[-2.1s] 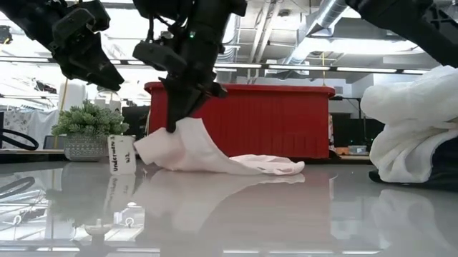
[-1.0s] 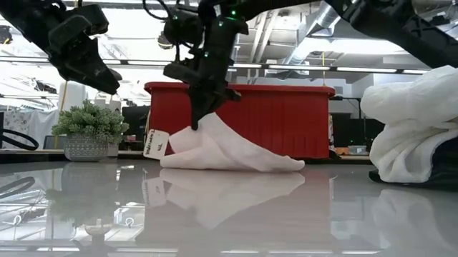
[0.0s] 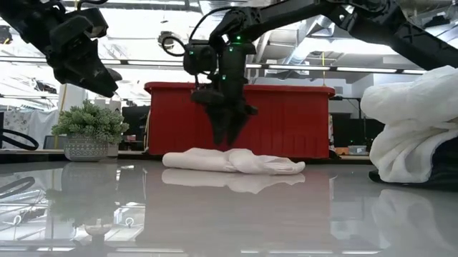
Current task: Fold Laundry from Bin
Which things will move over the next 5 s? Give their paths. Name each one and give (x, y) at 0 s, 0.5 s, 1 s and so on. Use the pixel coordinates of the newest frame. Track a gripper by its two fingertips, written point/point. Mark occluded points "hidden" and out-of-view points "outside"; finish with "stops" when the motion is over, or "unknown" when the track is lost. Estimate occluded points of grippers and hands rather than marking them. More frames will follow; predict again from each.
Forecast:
robot's left gripper: (114, 94)/(117, 89) (164, 83)/(167, 70) (200, 130)/(200, 122) (194, 157)/(197, 154) (192, 160)/(194, 157) (193, 158)/(196, 155) (193, 157)/(196, 155) (192, 158)/(196, 156) stops
robot's right gripper: (218, 148)/(230, 149) (245, 73)/(250, 79) (268, 67)/(276, 76) (247, 135)/(259, 141) (243, 143)/(257, 149) (235, 159)/(250, 163) (245, 162)/(245, 162) (250, 152)/(260, 156) (238, 156)/(260, 165) (236, 165)/(249, 171) (247, 167)/(247, 167)

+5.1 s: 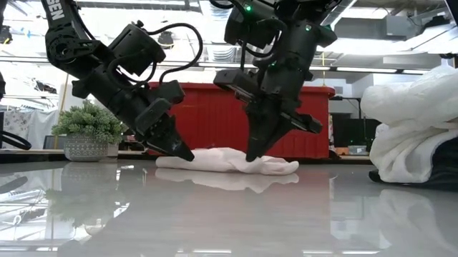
robot's left gripper: (189, 161)/(193, 160) (187, 163)/(191, 162) (187, 163)/(190, 162) (199, 141)/(203, 135) (210, 120)/(214, 111) (224, 111)/(227, 98) (227, 135)/(227, 135) (233, 136)/(234, 135) (233, 159)/(233, 159) (235, 168)/(235, 168) (234, 168)/(234, 168)
robot's right gripper: (248, 167)/(248, 167) (258, 157)/(258, 158) (278, 155)/(283, 156) (263, 135)/(269, 137) (286, 145)/(315, 150) (286, 146)/(319, 150) (286, 148)/(319, 153) (285, 167)/(319, 174) (277, 164)/(309, 172) (289, 183)/(301, 185) (272, 166)/(273, 166)

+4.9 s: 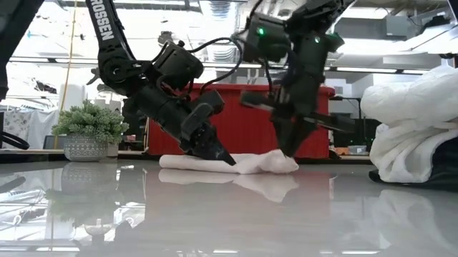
light pink underwear: (233, 163) (244, 161) (243, 158) (240, 157) (237, 155) (230, 150) (225, 147) (225, 148) (226, 148) (228, 148) (236, 146)
robot's left gripper: (234, 168)/(234, 168) (236, 164)/(236, 164) (241, 162)/(241, 162) (234, 156)/(234, 156) (212, 154)/(212, 154) (206, 163)/(206, 163) (213, 157)/(213, 157) (227, 145)/(227, 145) (231, 159)/(231, 159) (233, 159)/(233, 159) (254, 154)/(254, 154)
robot's right gripper: (279, 173)/(281, 173) (293, 156)/(294, 156) (276, 142)/(277, 142) (278, 142)/(279, 142) (272, 137)/(273, 137) (261, 126)/(261, 126) (238, 117)/(238, 117) (239, 119)/(239, 119) (240, 120)/(241, 120) (241, 120)/(242, 121) (243, 116)/(244, 116)

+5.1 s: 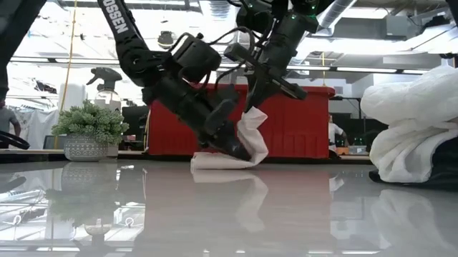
light pink underwear: (238, 145) (228, 143) (231, 143) (235, 143) (229, 143) (225, 146) (221, 149) (215, 151) (212, 151) (207, 155) (209, 156)
robot's left gripper: (251, 158)/(251, 158) (225, 145)/(225, 145) (205, 154)/(205, 154) (204, 166)/(204, 166) (213, 160)/(213, 160) (213, 159)/(213, 159) (213, 159)/(213, 159) (210, 161)/(210, 161) (193, 150)/(193, 150) (180, 140)/(180, 140) (205, 113)/(205, 113)
robot's right gripper: (244, 116)/(245, 117) (241, 111)/(241, 111) (243, 113)/(243, 113) (242, 113)/(243, 113) (229, 109)/(230, 110) (211, 114)/(212, 114) (206, 120)/(206, 121) (202, 124)/(204, 127) (201, 123)/(204, 127) (194, 114)/(204, 128) (196, 129)/(205, 140)

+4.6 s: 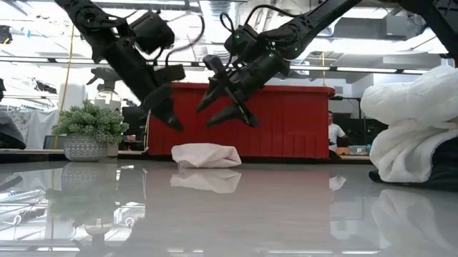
light pink underwear: (206, 156) (209, 156) (213, 157) (211, 157) (209, 156) (212, 154) (215, 153) (221, 137) (242, 62) (340, 21) (433, 36)
robot's left gripper: (182, 133)/(182, 133) (204, 129)/(204, 129) (200, 169)/(200, 169) (204, 148)/(204, 148) (203, 131)/(203, 131) (202, 156)/(202, 156) (200, 163)/(200, 163) (204, 118)/(204, 118) (189, 79)/(189, 79) (189, 77)/(189, 77) (190, 75)/(190, 75)
robot's right gripper: (194, 114)/(204, 127) (199, 139)/(208, 148) (204, 155)/(214, 163) (226, 135)/(237, 143) (225, 142)/(242, 151) (221, 162)/(240, 170) (228, 175)/(229, 176) (230, 143)/(231, 143) (231, 58)/(232, 59) outside outside

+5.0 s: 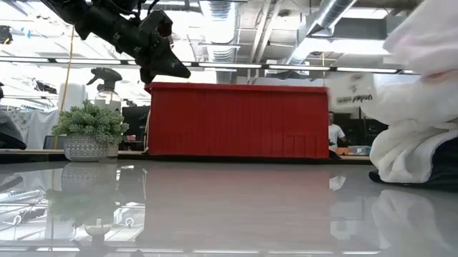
light pink underwear: (433, 36) hidden hidden hidden hidden hidden (421, 11) (390, 25) hidden hidden hidden
robot's left gripper: (190, 75)/(190, 75) (192, 73)/(192, 73) (190, 76)/(191, 76) (187, 82)/(189, 79) (186, 84)/(187, 81) (186, 84)/(187, 81) (186, 92)/(188, 90) (187, 102)/(189, 100) (195, 91)/(198, 88) stops

